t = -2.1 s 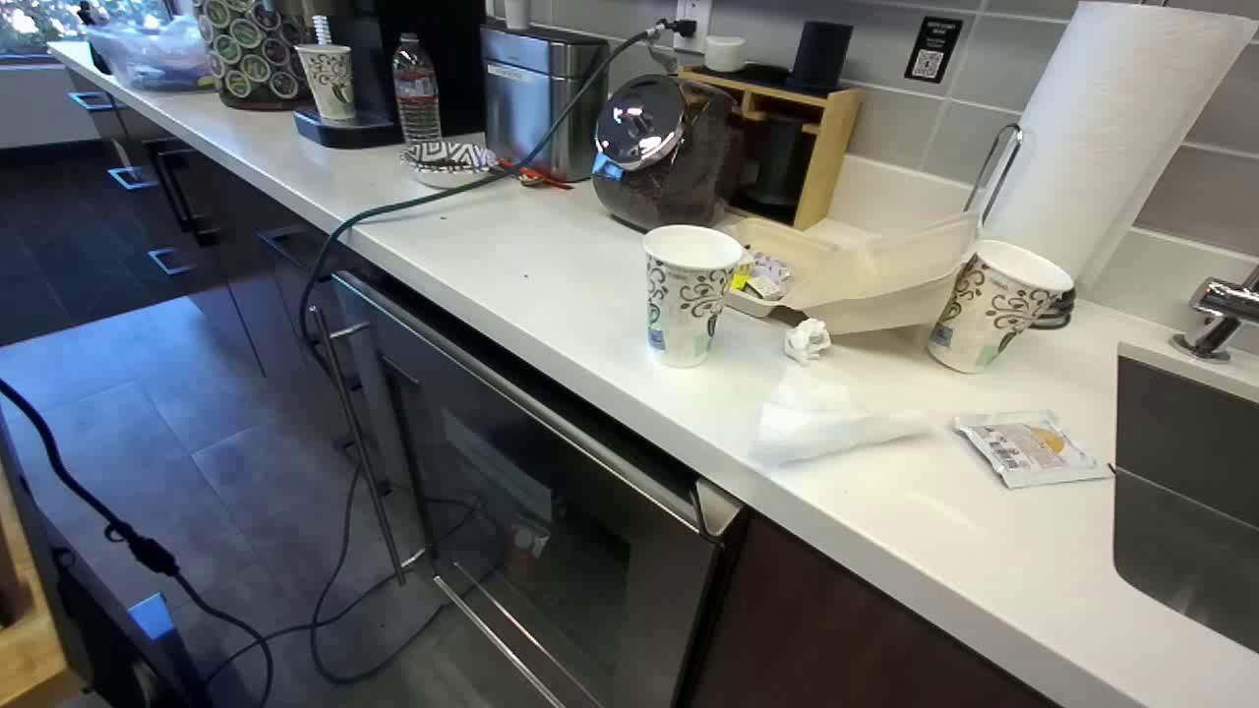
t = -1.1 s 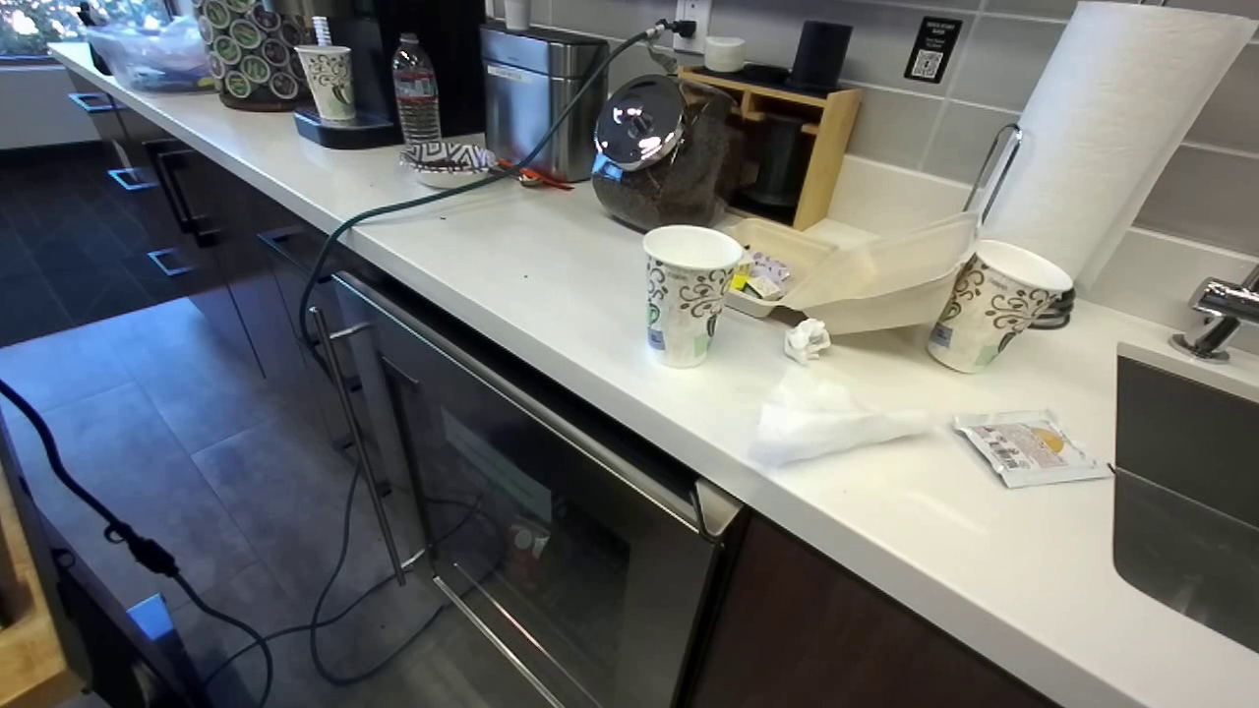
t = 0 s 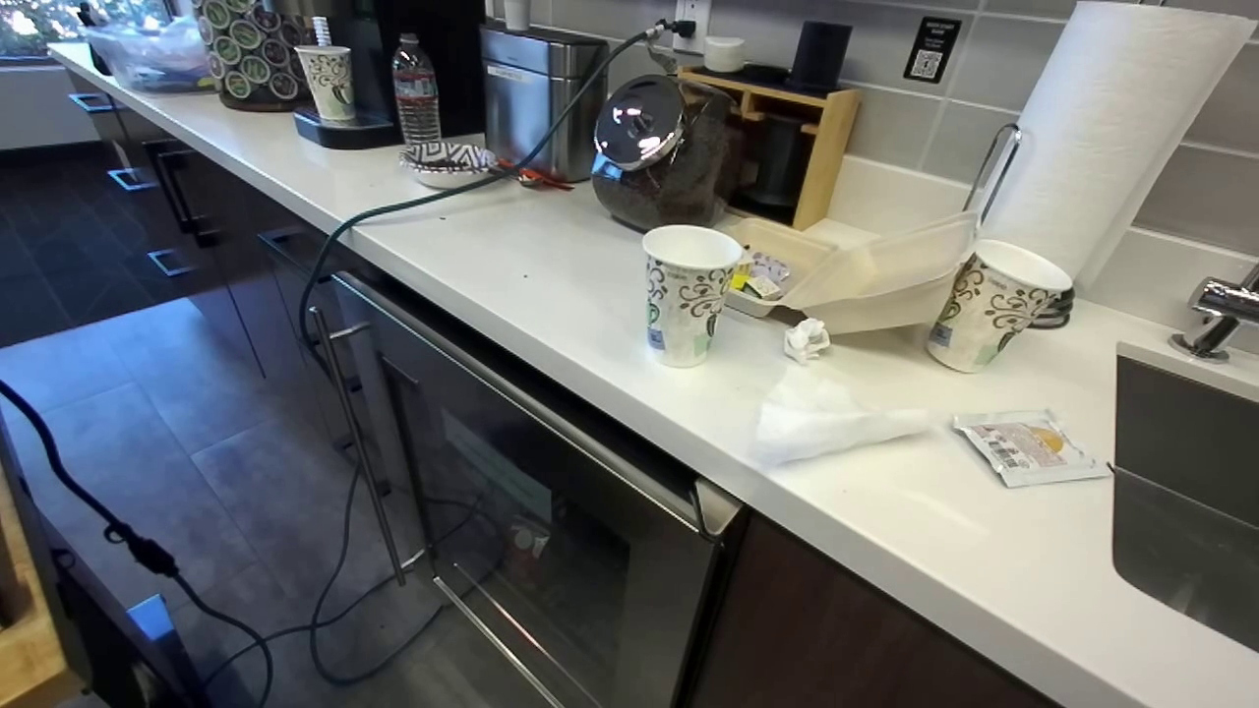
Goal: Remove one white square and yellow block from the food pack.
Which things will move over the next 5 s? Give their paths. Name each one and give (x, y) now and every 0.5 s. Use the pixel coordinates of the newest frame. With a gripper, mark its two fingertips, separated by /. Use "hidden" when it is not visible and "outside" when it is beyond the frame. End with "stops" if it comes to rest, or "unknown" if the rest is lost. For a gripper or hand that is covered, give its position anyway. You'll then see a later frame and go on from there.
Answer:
white block with red letter: (748, 264) (748, 264) (748, 264) (748, 264) (748, 264) (748, 264) (748, 264) (746, 266) (736, 250) (710, 209) (647, 189)
black robot gripper: outside outside (673, 134)/(734, 138) (677, 158)/(735, 166) (685, 199)/(738, 214) (697, 207)/(747, 229) (708, 230)/(751, 252) (727, 249)/(758, 269) (733, 243)/(755, 261) (718, 202)/(736, 216) (661, 171)/(677, 179)

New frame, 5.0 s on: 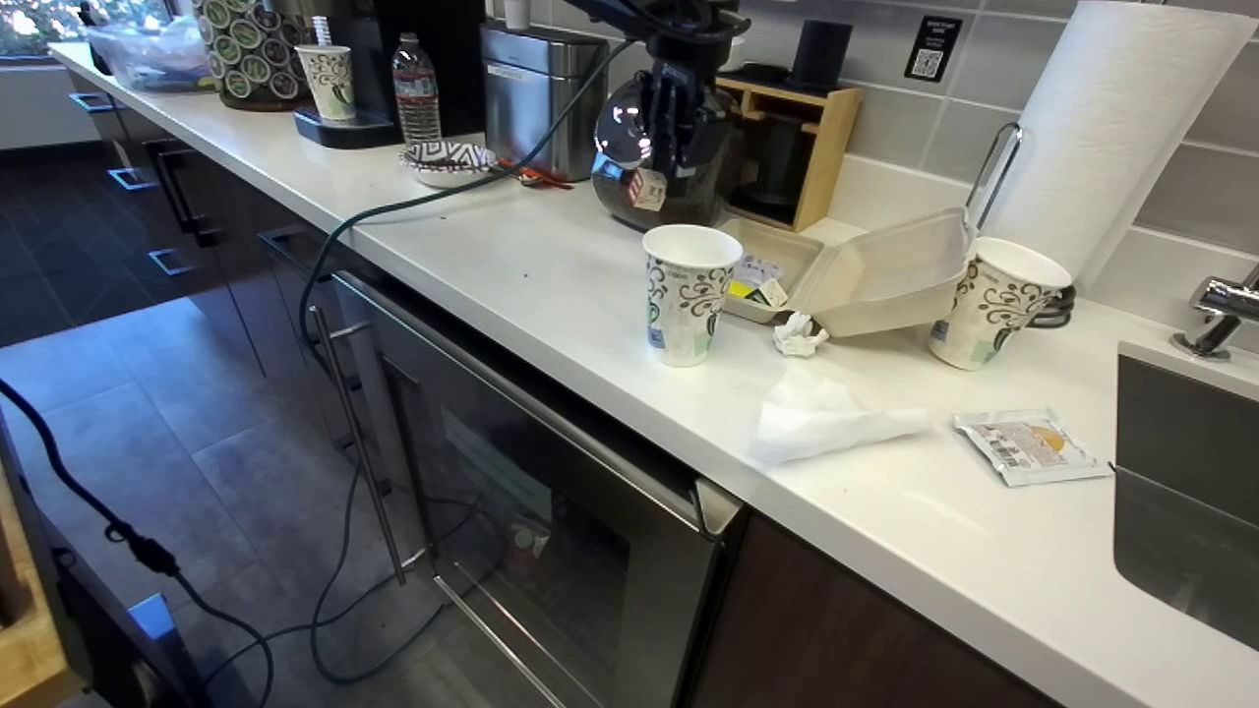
white block with red letter: (647, 189) (631, 184) (570, 205) (538, 212) (506, 220) (506, 236) stops
black robot gripper: (661, 171)/(677, 179) (641, 167)/(657, 177) (576, 193)/(594, 207) (544, 202)/(562, 215) (511, 210)/(529, 224) (519, 185)/(566, 204) (610, 138)/(679, 140) (668, 157)/(749, 157) (685, 190)/(770, 205) (701, 204)/(774, 229) (722, 229)/(786, 253)

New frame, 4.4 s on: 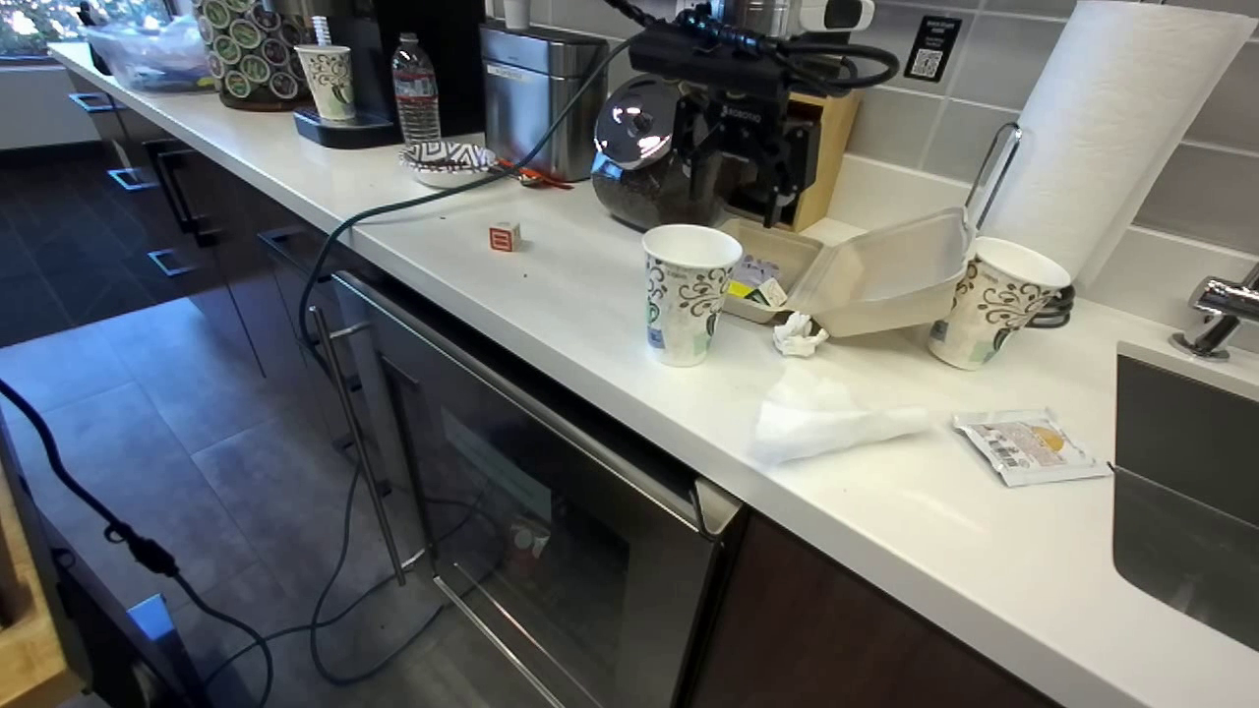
beige clamshell food pack: (840, 277) (840, 277) (840, 277) (846, 283) (851, 289) (856, 293) stops
paper cup with brown swirls: (993, 307) (993, 307) (993, 307) (1012, 310) (1031, 314) (1049, 318) (1059, 327) (1070, 336) (1080, 345) (1085, 353) (1091, 362)
black robot gripper: (696, 199)/(771, 224) (718, 224)/(784, 248) (740, 250)/(797, 271) (747, 260)/(788, 277) (754, 269)/(778, 283) (758, 276)/(772, 287) (751, 268)/(778, 287) (745, 261)/(784, 287) (739, 257)/(785, 287) (739, 263)/(770, 285) (738, 269)/(755, 284)

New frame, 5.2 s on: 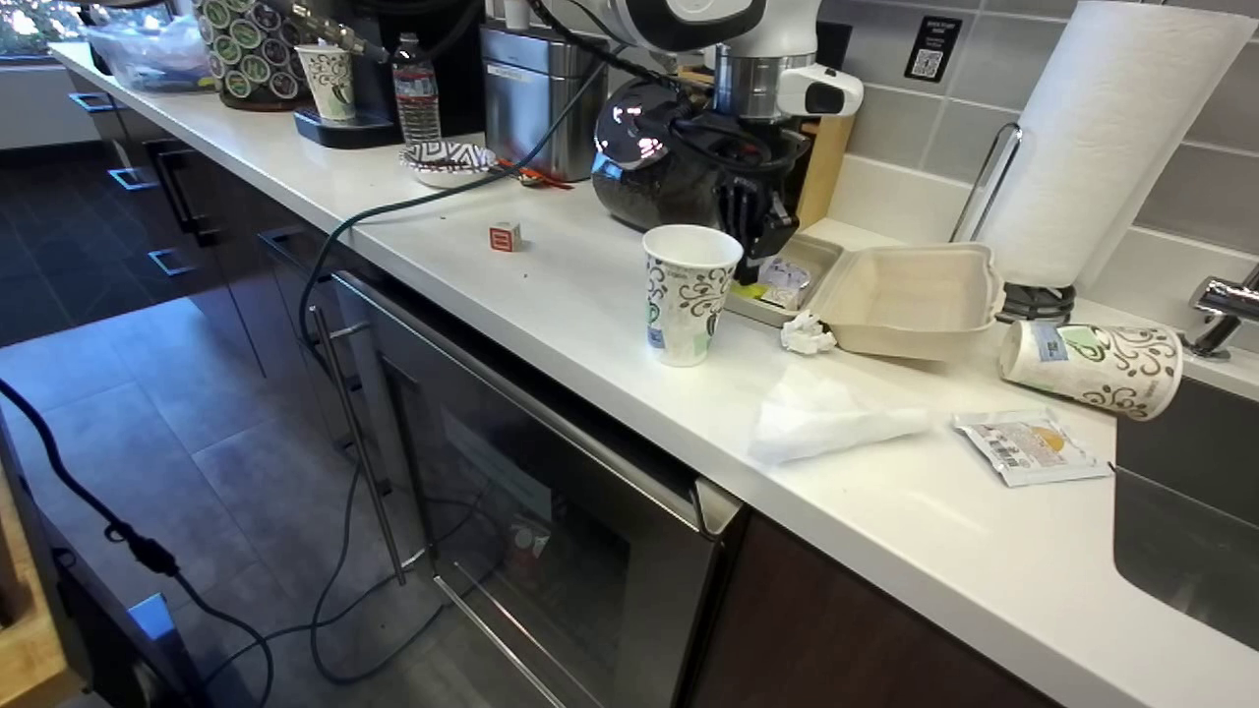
yellow block: (748, 289) (751, 291) (751, 291) (751, 291) (751, 291) (751, 291) (753, 291) (751, 293) (737, 271) (714, 226) (674, 186)
beige clamshell food pack: (864, 297) (864, 297) (864, 297) (864, 297) (864, 297) (864, 297) (869, 284) (888, 266) (891, 268) (876, 287) (868, 299)
crumpled white paper ball: (807, 334) (807, 334) (807, 334) (807, 334) (807, 334) (807, 334) (805, 336) (789, 340) stops
black robot gripper: (738, 271)/(749, 283) (738, 265)/(757, 285) (741, 260)/(770, 286) (747, 255)/(786, 287) (746, 258)/(786, 292) (746, 267)/(783, 301) (743, 281)/(777, 312) (743, 292)/(767, 315) (730, 270)/(749, 291) (704, 219)/(726, 245) (663, 174)/(687, 207)

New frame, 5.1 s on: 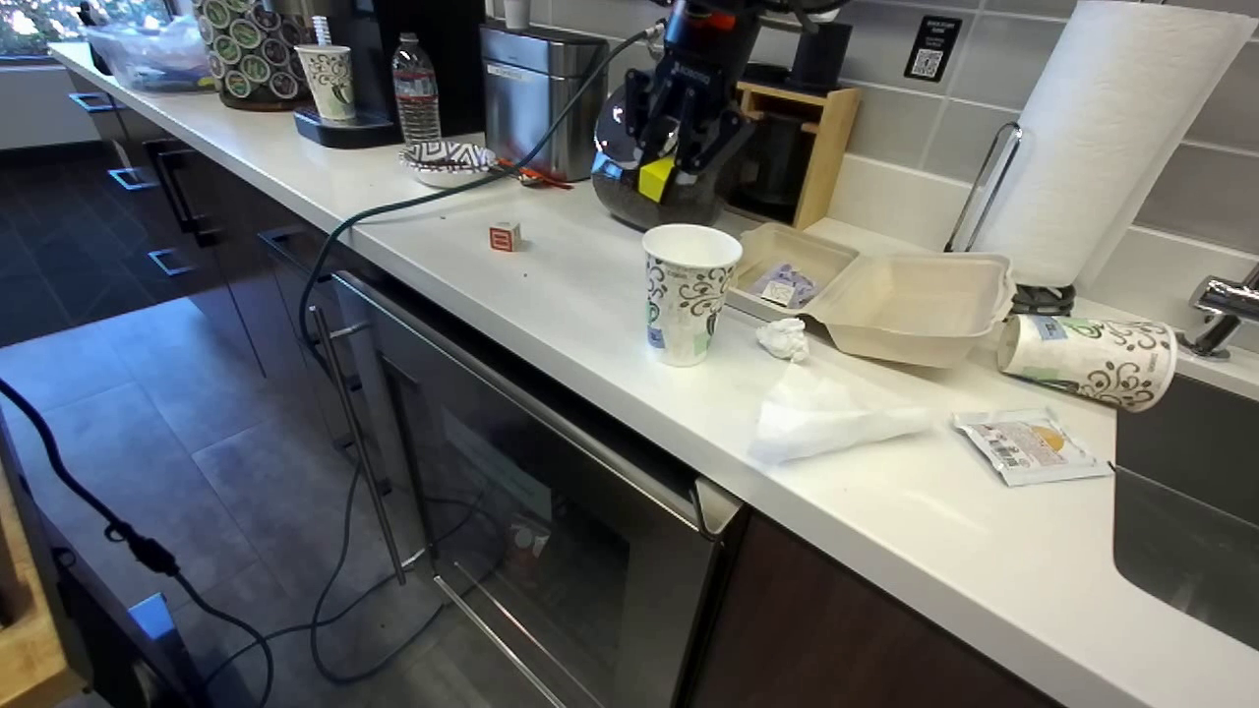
yellow block: (657, 177) (611, 147) (580, 134) (595, 147) (618, 175) (633, 190) (631, 224) (636, 281) (649, 303) stops
black robot gripper: (645, 163)/(671, 199) (597, 135)/(624, 170) (565, 120)/(592, 157) (581, 135)/(605, 167) (605, 163)/(630, 194) (619, 178)/(643, 211) (616, 221)/(642, 245) (618, 278)/(658, 299) (629, 274)/(713, 309) (628, 205)/(717, 239) (640, 154)/(741, 184)

